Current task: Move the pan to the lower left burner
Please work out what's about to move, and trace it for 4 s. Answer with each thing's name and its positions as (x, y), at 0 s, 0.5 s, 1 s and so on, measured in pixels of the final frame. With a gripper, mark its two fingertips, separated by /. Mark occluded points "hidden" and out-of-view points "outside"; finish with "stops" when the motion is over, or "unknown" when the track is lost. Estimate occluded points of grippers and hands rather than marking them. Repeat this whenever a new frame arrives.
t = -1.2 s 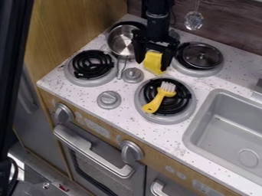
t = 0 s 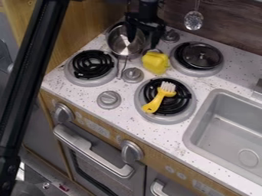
small silver pan: (125, 43) (125, 43) (125, 43) (125, 42) (125, 42) (123, 43) (111, 47) (97, 57) (89, 59)
yellow toy bell pepper: (156, 63) (156, 63) (157, 63) (159, 64) stops
black robot gripper: (131, 42)/(154, 47) (123, 49)/(146, 53) (121, 53)/(142, 57) (127, 52)/(144, 57) (133, 50)/(144, 56) (136, 50)/(140, 54) (124, 55)/(127, 59) (109, 64)/(113, 68) (102, 66)/(106, 71)

